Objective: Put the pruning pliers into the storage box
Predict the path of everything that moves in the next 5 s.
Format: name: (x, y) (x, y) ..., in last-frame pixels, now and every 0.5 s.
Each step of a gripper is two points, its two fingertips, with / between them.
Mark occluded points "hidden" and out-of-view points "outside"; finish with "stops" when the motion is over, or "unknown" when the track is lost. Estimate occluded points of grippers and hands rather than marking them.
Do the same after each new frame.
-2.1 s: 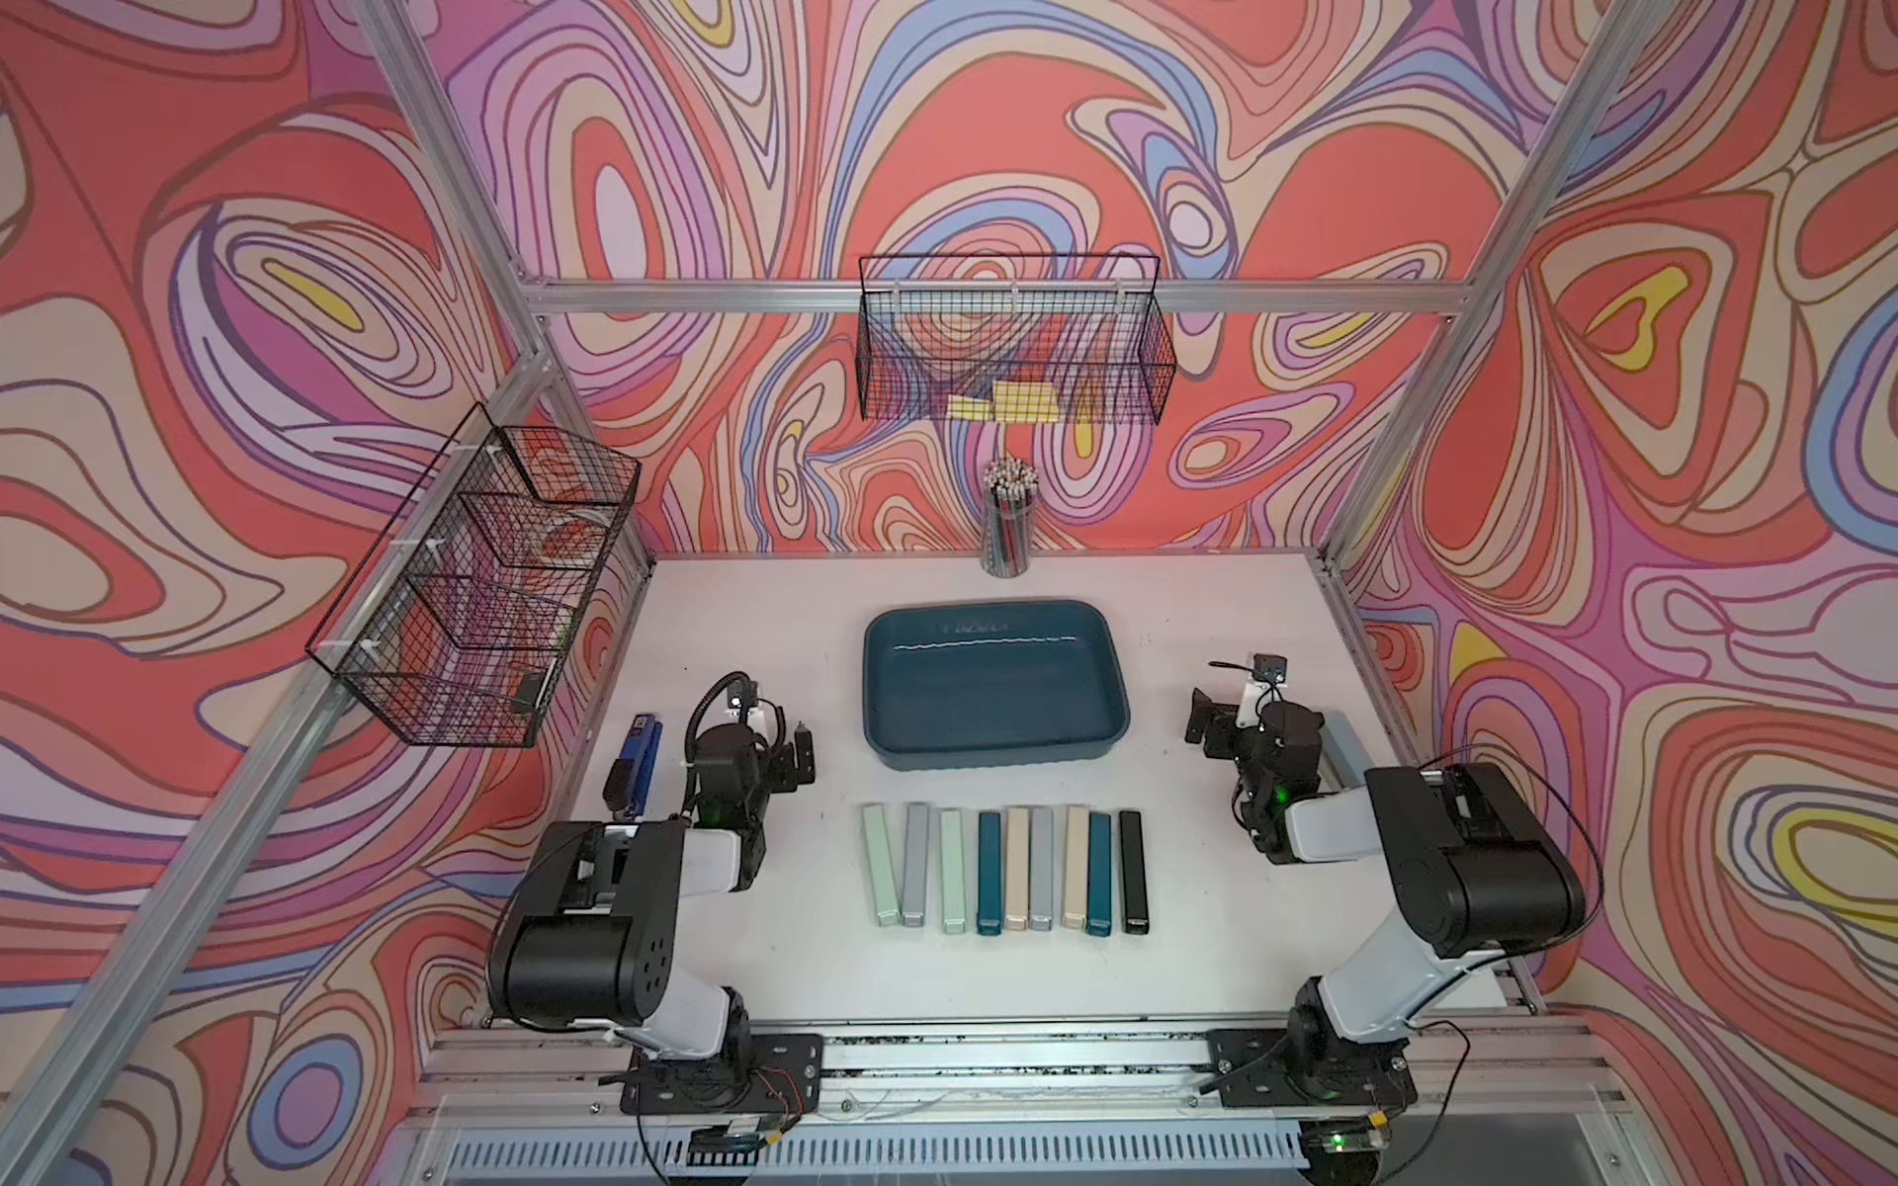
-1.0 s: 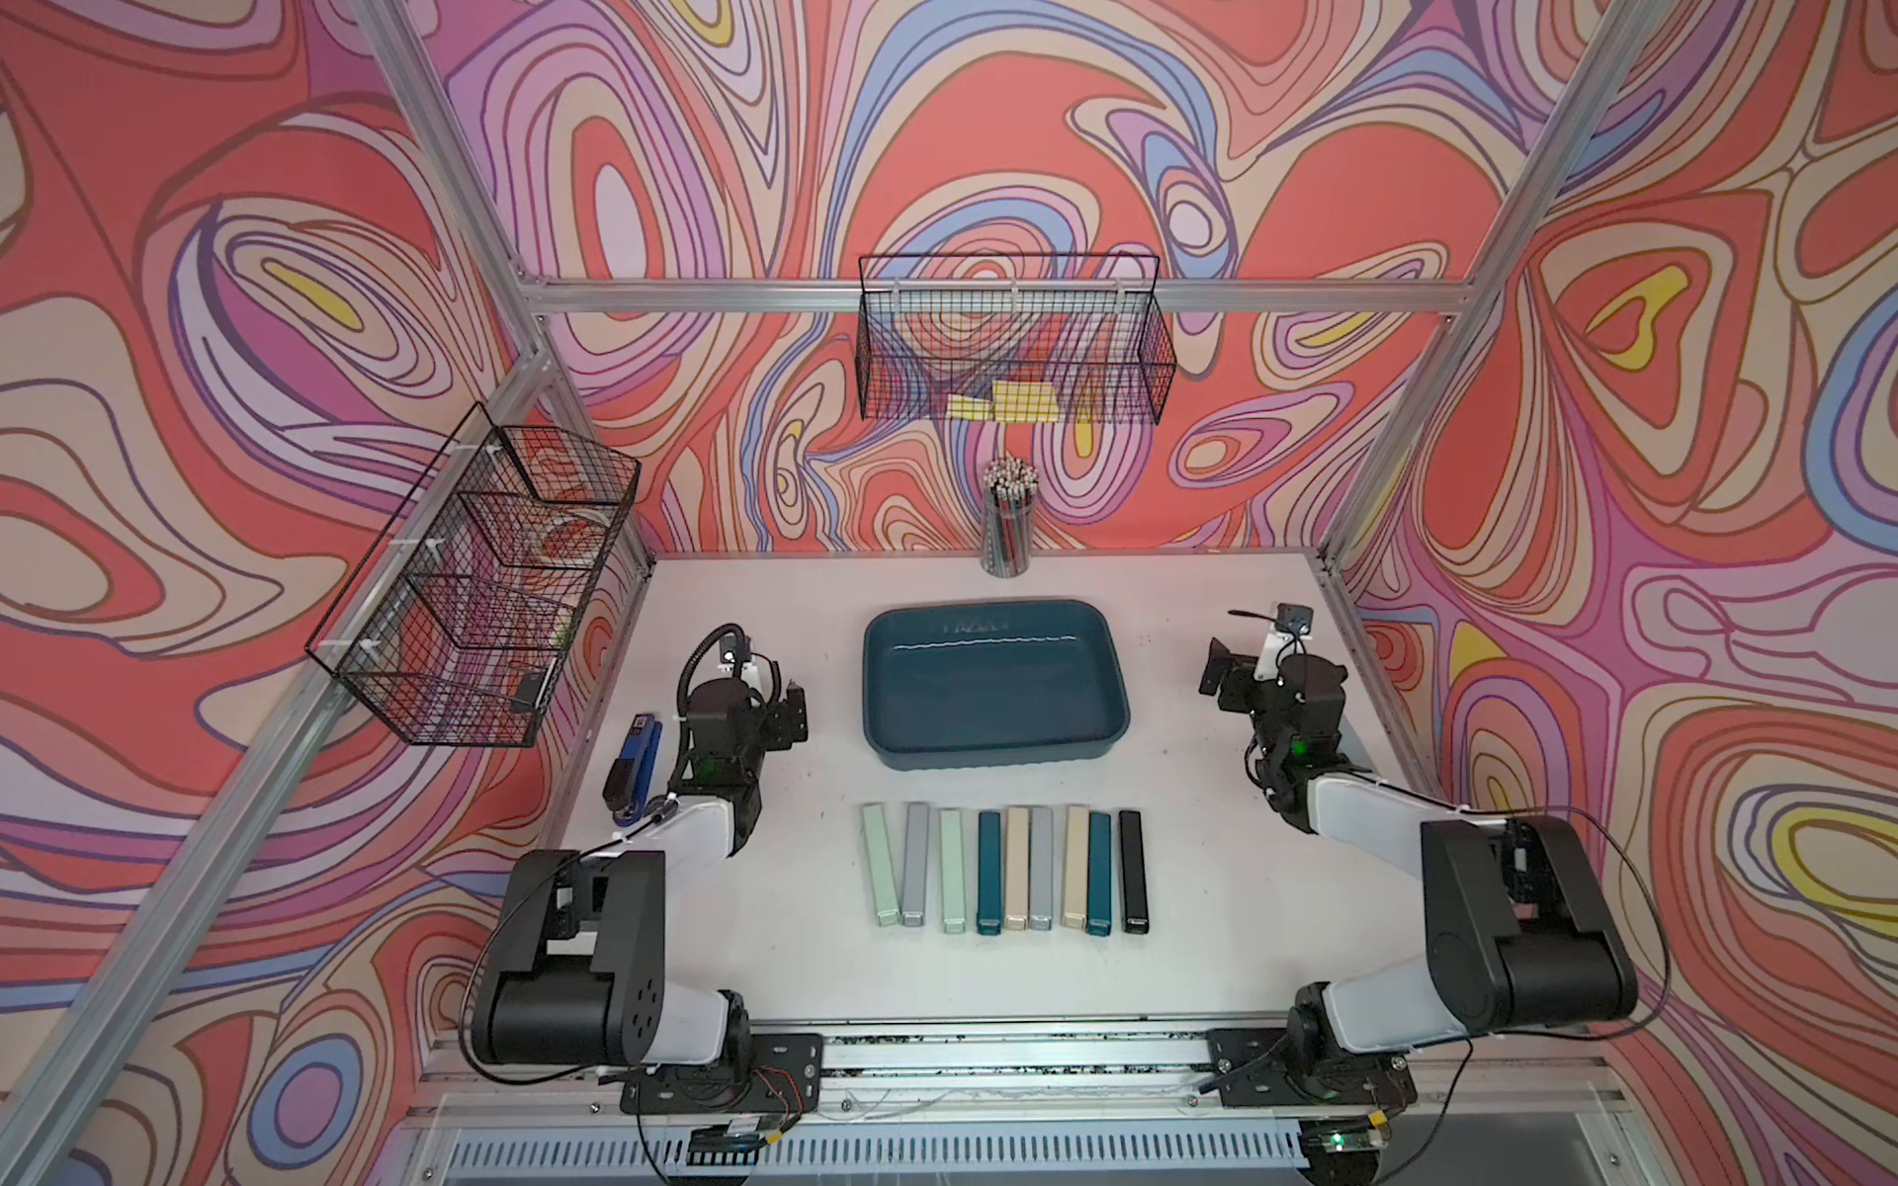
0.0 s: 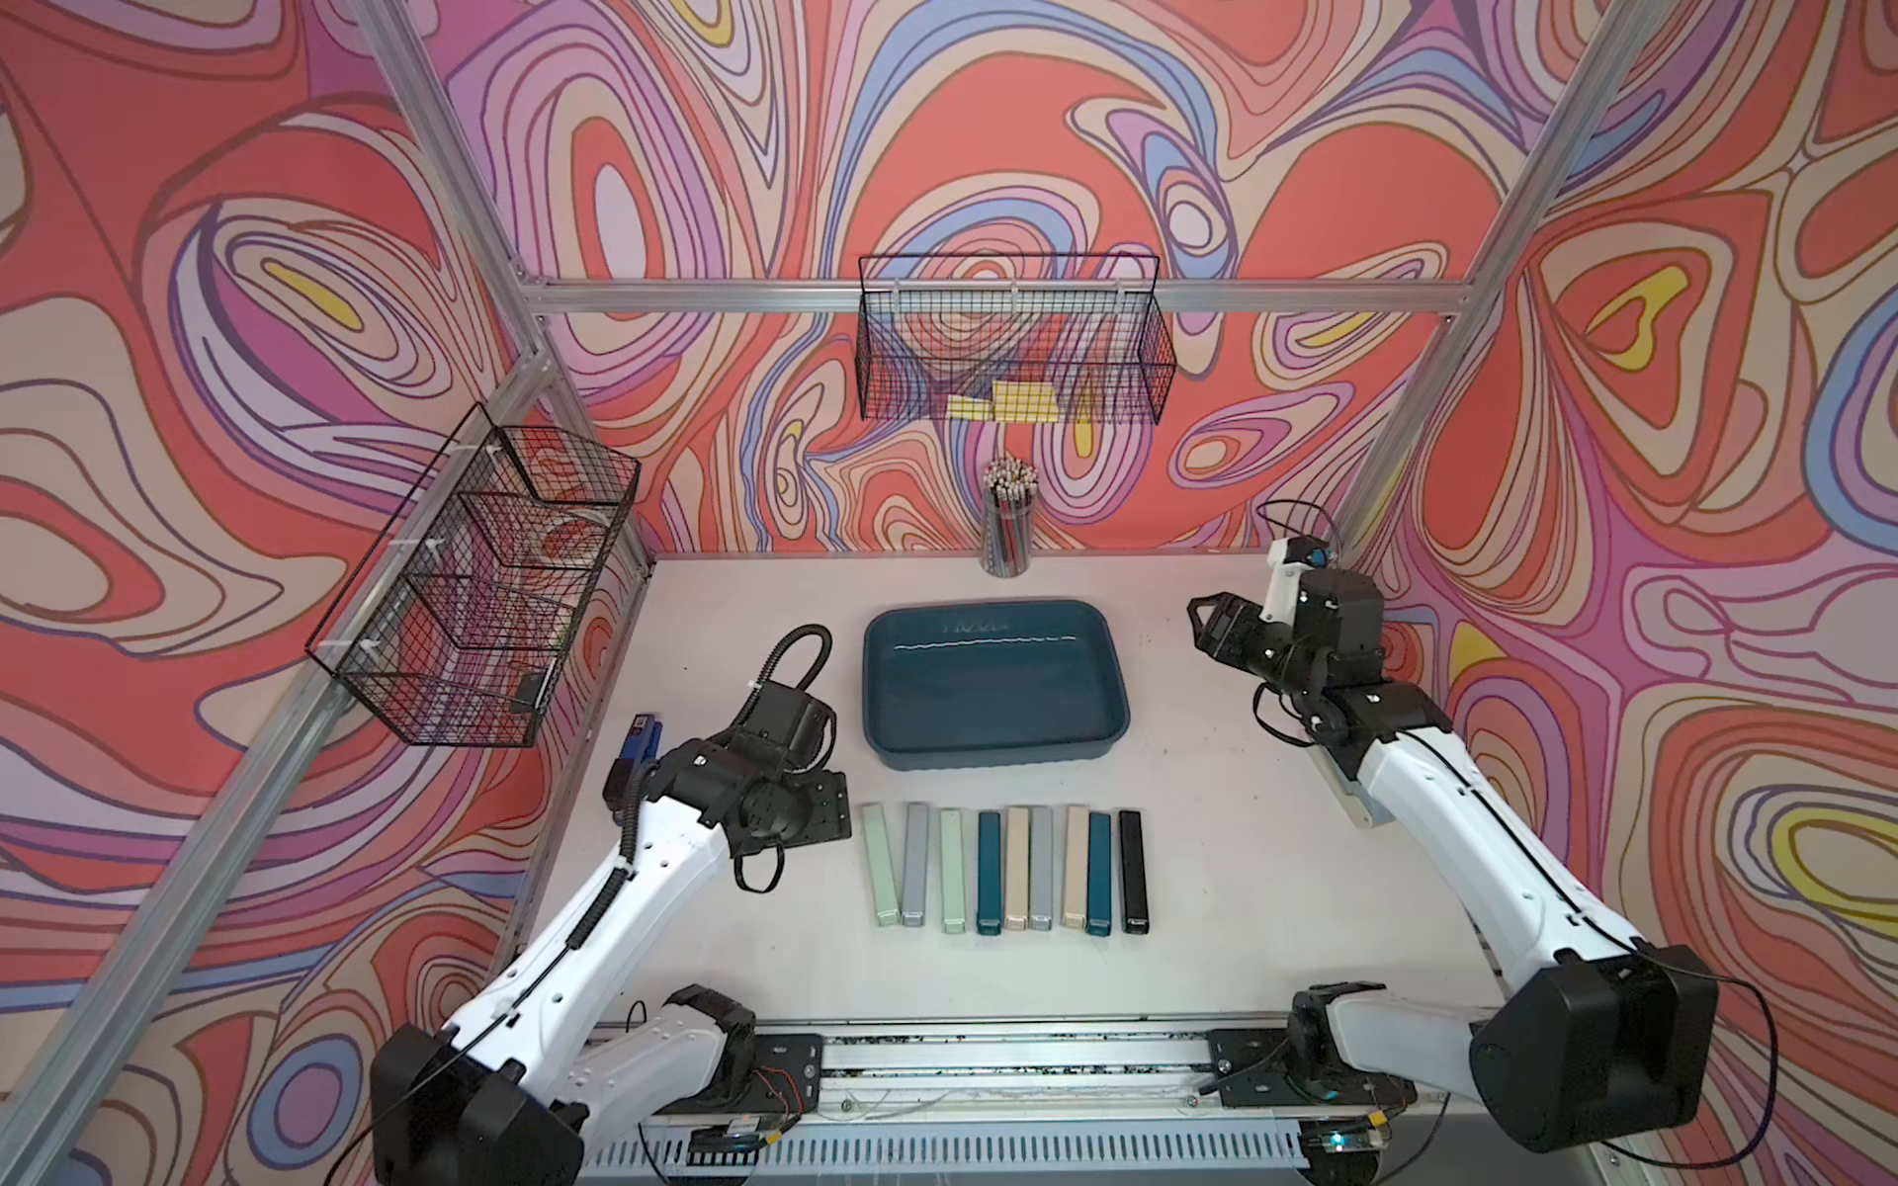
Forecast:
pale green bar-shaped pliers: (878, 863) (878, 863) (878, 863) (878, 863) (878, 863) (874, 860) (886, 796) (916, 689) (918, 678) (910, 685) (907, 694)
robot's left gripper: (783, 827)/(843, 817) (843, 873)/(900, 862) (851, 871)/(905, 860) (848, 862)/(899, 850) (849, 868)/(894, 859) (860, 869)/(882, 865) (866, 813)/(888, 810) (916, 680)/(936, 678) (904, 672)/(923, 671) (907, 688)/(925, 688) (902, 697)/(919, 698)
robot's right gripper: (1190, 605)/(1227, 619) (1121, 640)/(1161, 647) (1111, 648)/(1151, 654) (1103, 653)/(1143, 659) (1093, 661)/(1132, 667) (1086, 665)/(1124, 671) (1082, 664)/(1119, 670) (1072, 655)/(1108, 659) (1054, 680)/(1086, 683) (1054, 716)/(1083, 722) (1046, 741)/(1075, 747)

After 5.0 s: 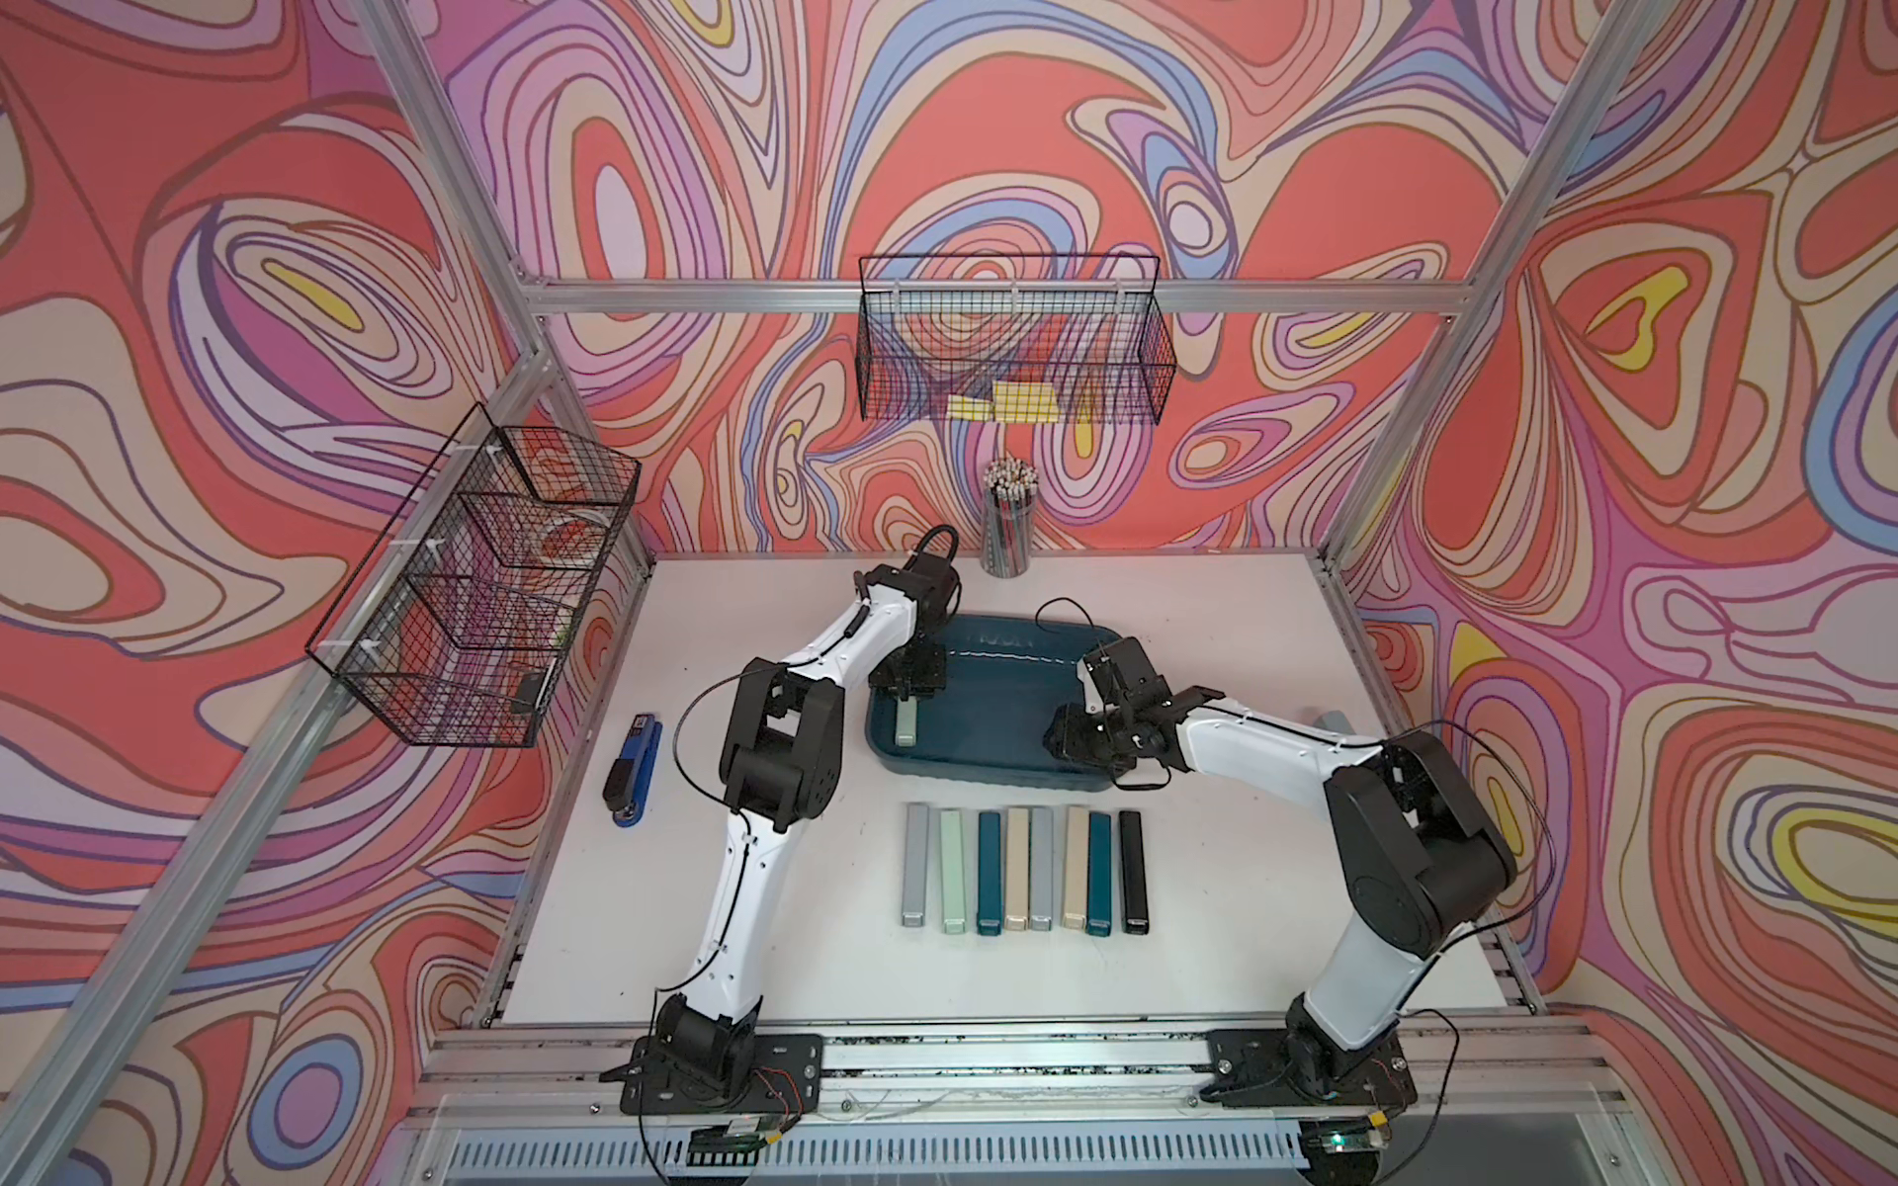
grey bar-shaped pliers: (914, 863) (914, 863) (914, 863) (914, 863) (914, 863) (914, 863) (919, 839) (950, 729) (968, 690) (955, 694) (942, 697)
robot's left gripper: (902, 697)/(919, 698) (894, 685)/(928, 686) (875, 683)/(917, 682) (857, 836)/(901, 834) (886, 863)/(926, 860) (897, 875)/(930, 872) (906, 865)/(926, 864) (955, 715)/(976, 716) (954, 689)/(973, 690) (952, 699)/(970, 701) (932, 701)/(950, 703)
robot's right gripper: (1046, 741)/(1075, 747) (1046, 707)/(1078, 711) (1041, 707)/(1073, 706) (1036, 686)/(1068, 682) (1034, 661)/(1064, 654) (1032, 653)/(1065, 649) (1052, 645)/(1087, 643) (1068, 652)/(1105, 652) (1090, 663)/(1127, 664) (1089, 677)/(1125, 679) (1085, 688)/(1121, 690)

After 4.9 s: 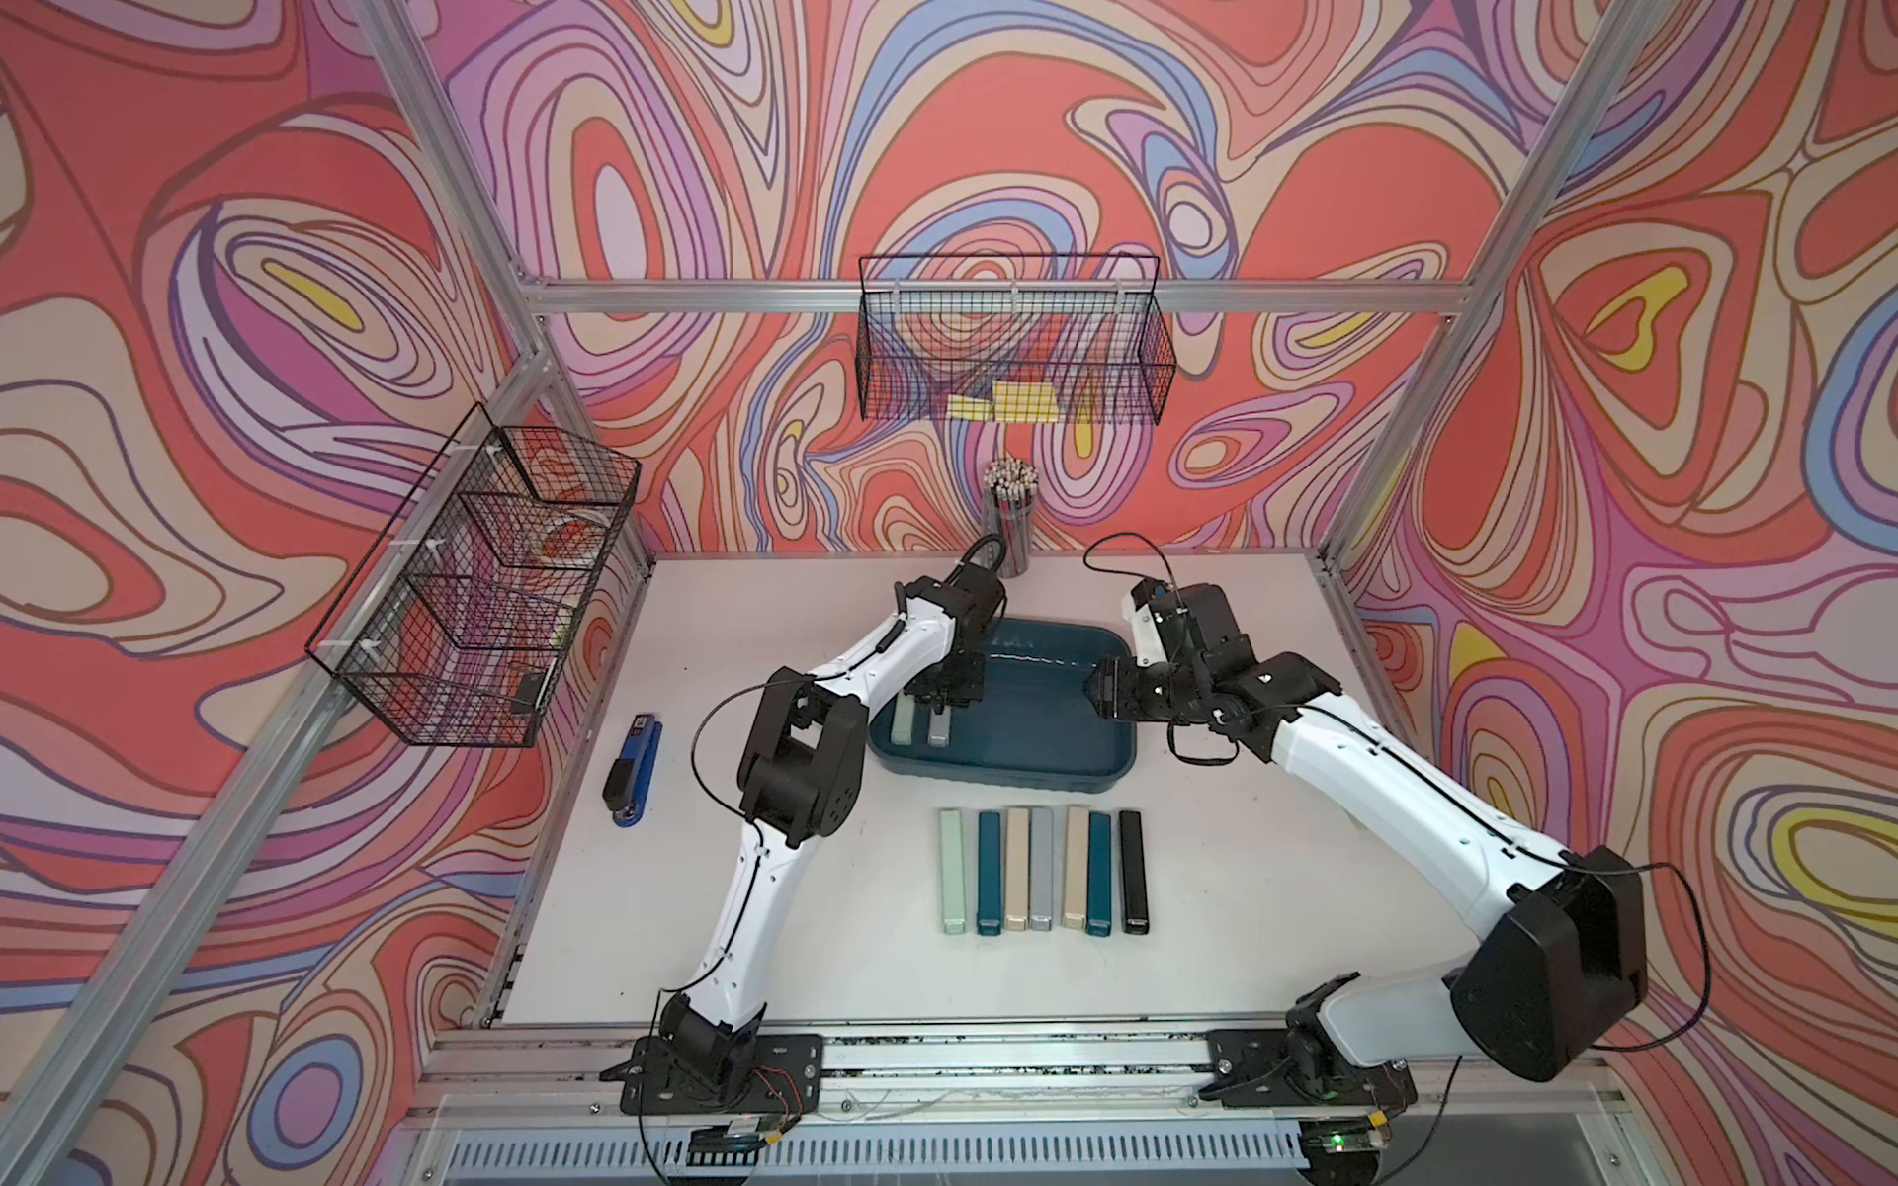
pale green bar-shaped pliers: (952, 869) (952, 869) (952, 869) (952, 869) (952, 869) (952, 869) (952, 869) (946, 860) (965, 778) (984, 695) (978, 682)
robot's left gripper: (936, 702)/(954, 703) (931, 702)/(949, 704) (921, 690)/(955, 692) (899, 686)/(939, 685) (894, 876)/(935, 876) (926, 875)/(965, 871) (941, 870)/(970, 868) (937, 859)/(958, 859) (994, 723)/(1016, 724) (986, 672)/(1005, 672) (969, 690)/(987, 691)

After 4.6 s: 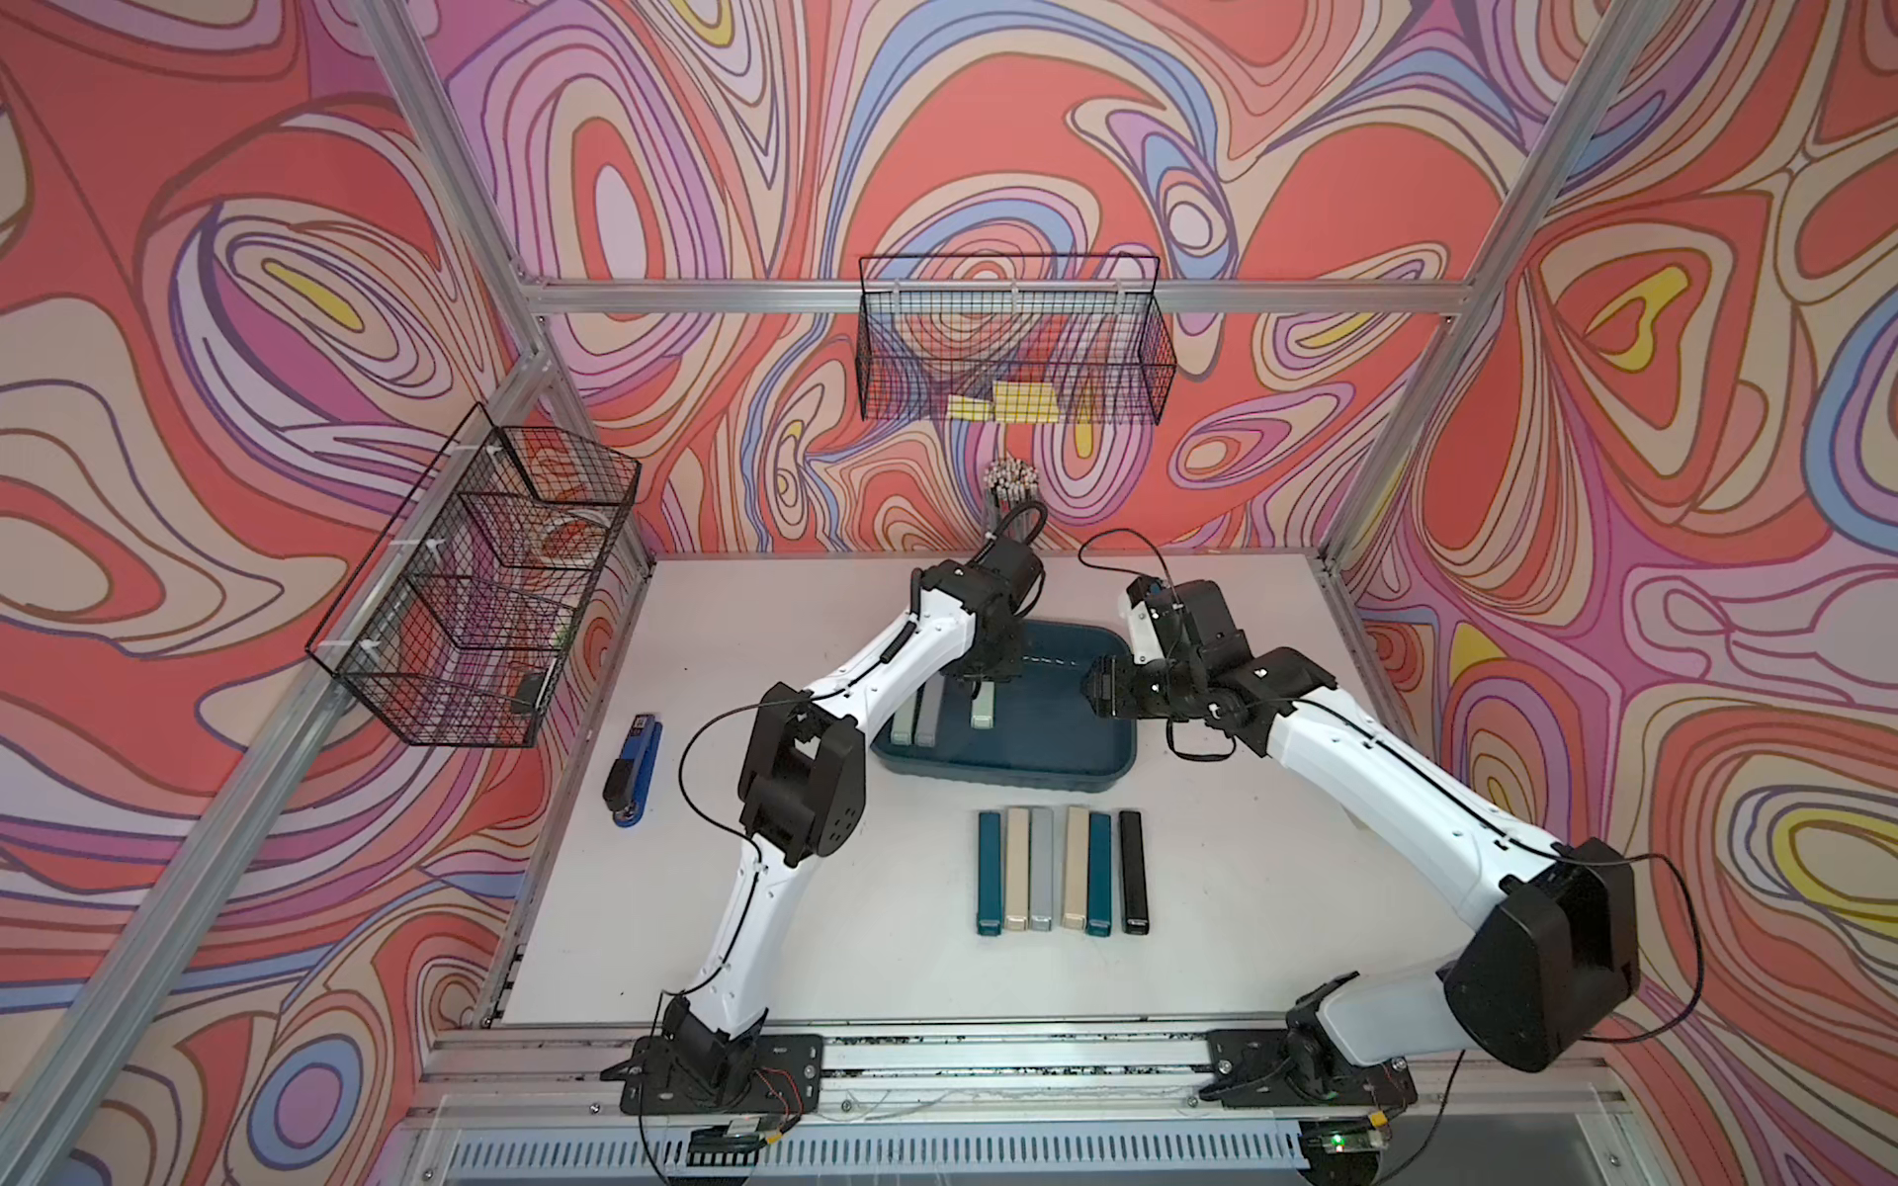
robot's left gripper: (980, 673)/(999, 674) (967, 693)/(985, 694) (952, 685)/(970, 686) (949, 680)/(975, 681) (951, 638)/(982, 637) (915, 748)/(956, 752) (940, 856)/(984, 861) (961, 867)/(1004, 870) (959, 872)/(1001, 876) (967, 865)/(999, 868) (973, 857)/(993, 859)

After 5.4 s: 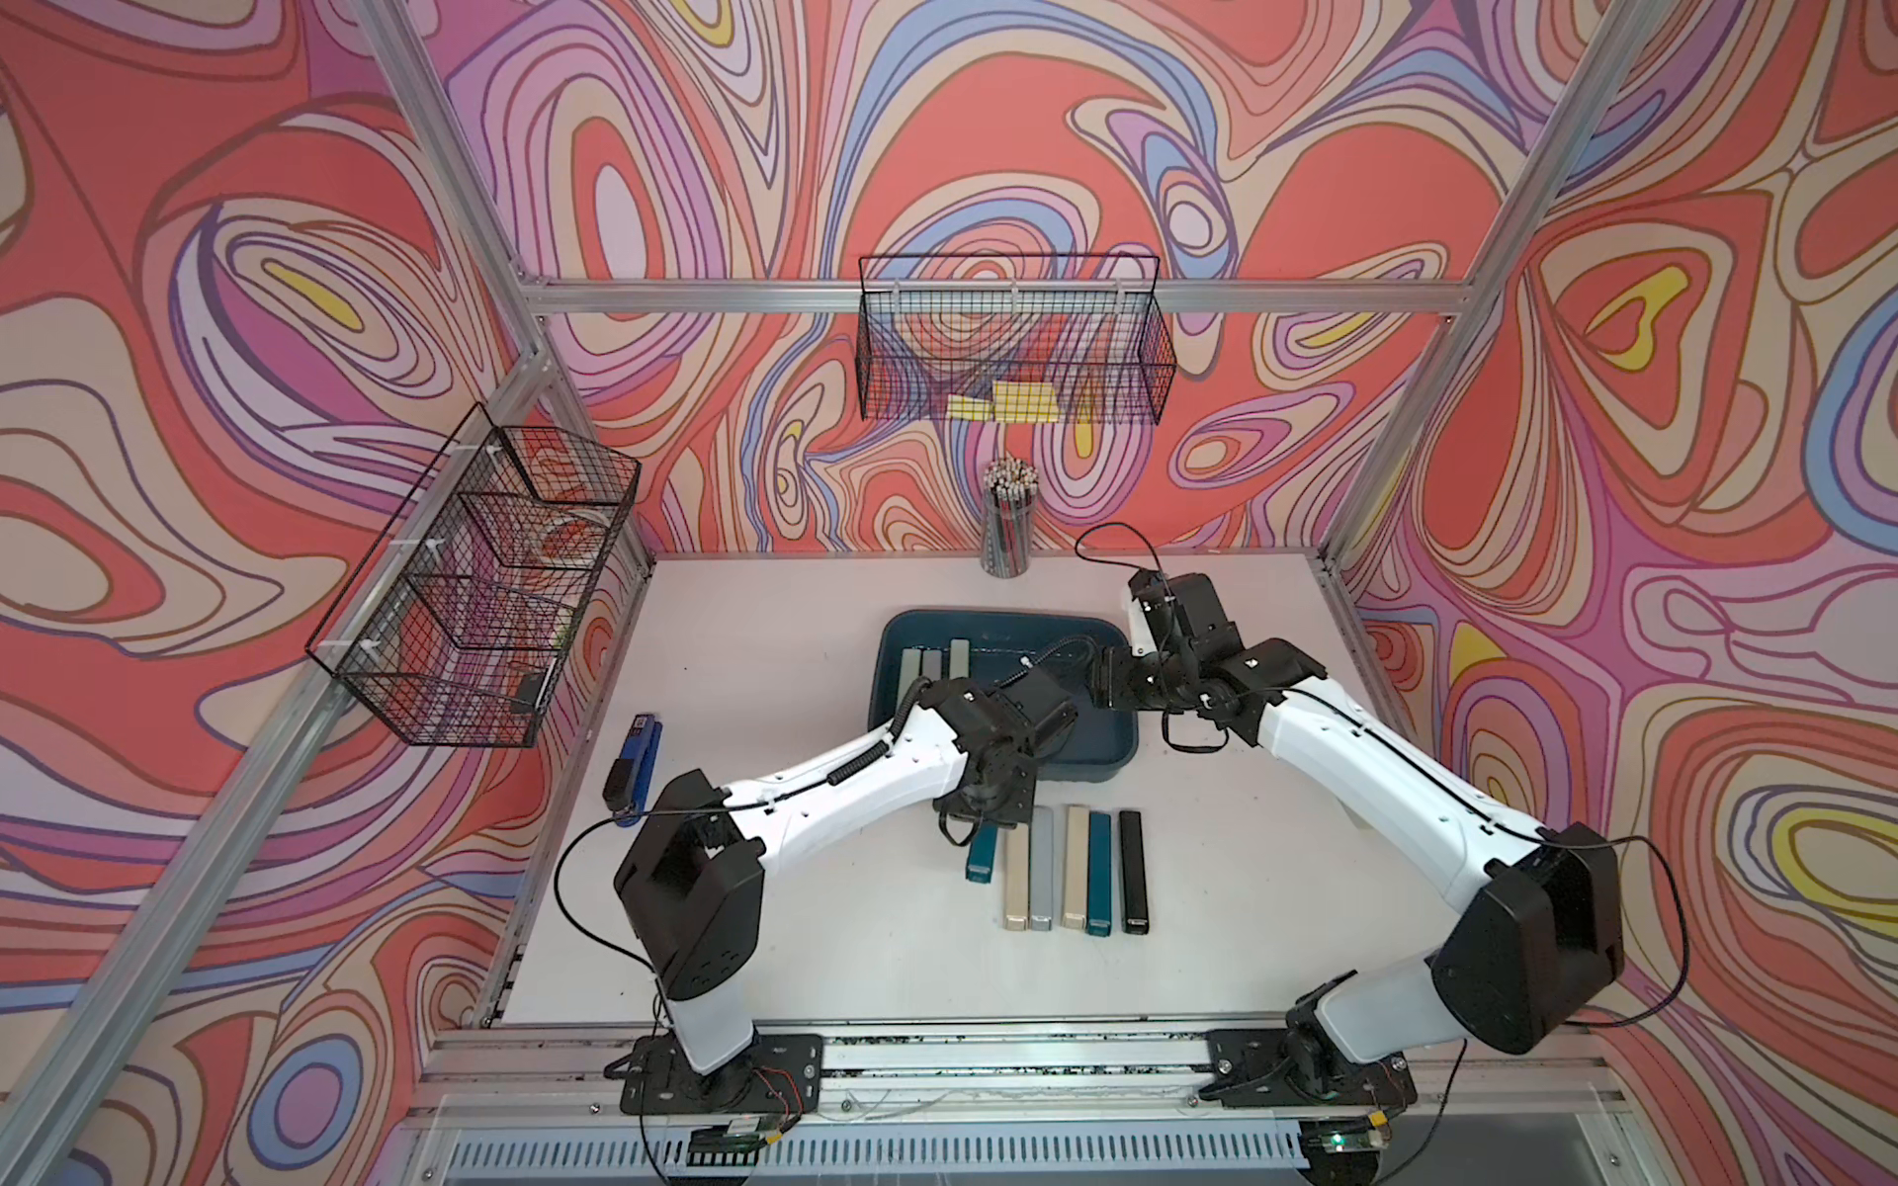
teal bar-shaped pliers: (988, 818) (1008, 697) (996, 685) (985, 697) stops
robot's left gripper: (981, 808)/(1002, 811) (1001, 688)/(1021, 688) (989, 681)/(1008, 682) (983, 697)/(1000, 698) (970, 694)/(988, 694) (965, 691)/(990, 691) (953, 667)/(985, 666) (941, 812)/(983, 818) (975, 871)/(1019, 876) stops
robot's right gripper: (1086, 677)/(1128, 678) (1092, 671)/(1135, 672) (1115, 675)/(1160, 677) (1119, 691)/(1164, 693) (1110, 695)/(1155, 697) stops

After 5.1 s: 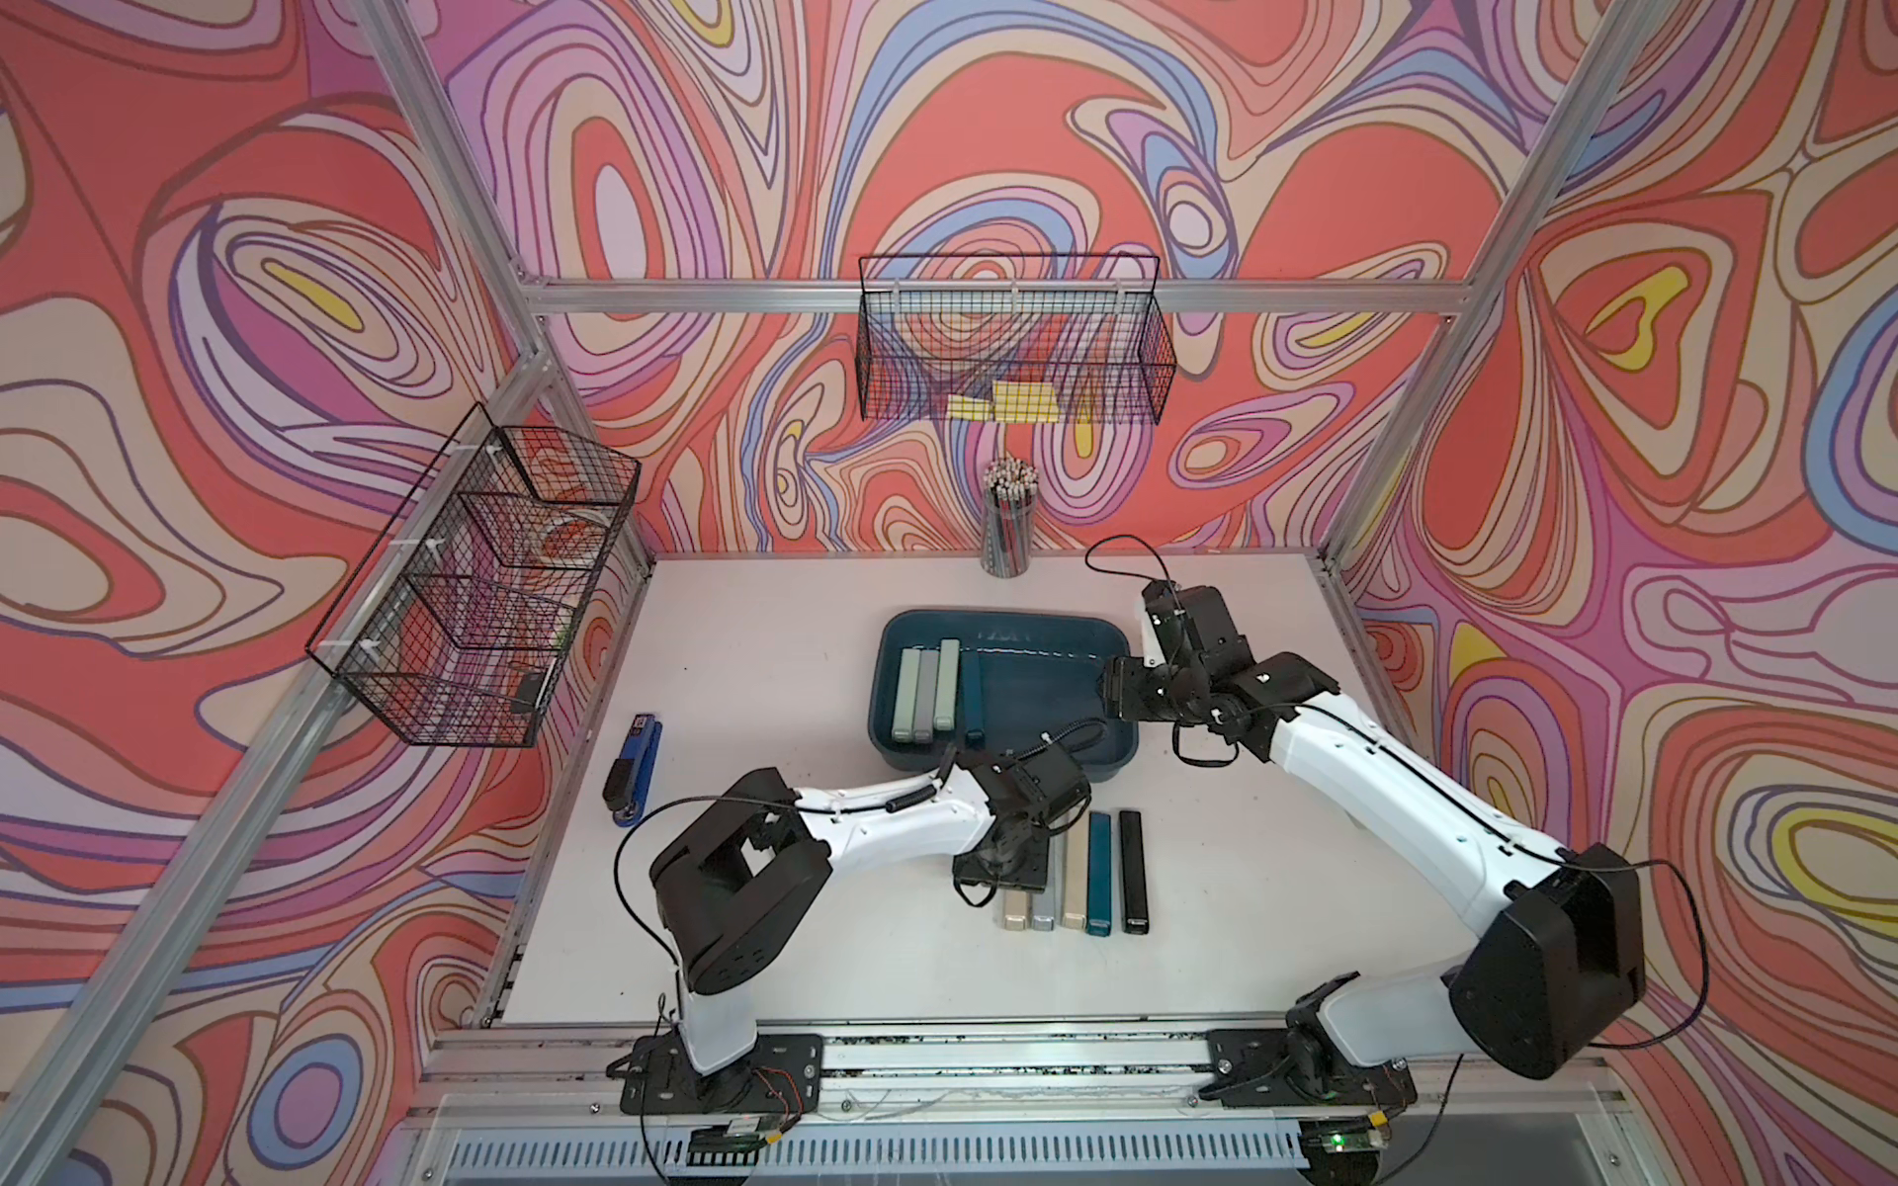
beige bar-shaped pliers: (1017, 866) (1017, 866) (1002, 863) (1026, 729) (1023, 679) (1005, 688) stops
robot's left gripper: (988, 875)/(1030, 880) (996, 872)/(1030, 876) (991, 870)/(1011, 873) (1015, 736)/(1036, 737) (1015, 681)/(1034, 681) (999, 692)/(1017, 692) (995, 702)/(1012, 702) (989, 697)/(1006, 697) (987, 699)/(1010, 698) (989, 664)/(1019, 663) (961, 775)/(1003, 780)
robot's right gripper: (1099, 685)/(1144, 687) (1099, 686)/(1144, 687) (1099, 688)/(1144, 689) (1105, 685)/(1149, 687) (1131, 704)/(1177, 708) (1132, 716)/(1178, 721) (1126, 721)/(1172, 725) (1118, 721)/(1163, 726) (1116, 721)/(1163, 726) (1121, 714)/(1169, 718) (1121, 688)/(1170, 690)

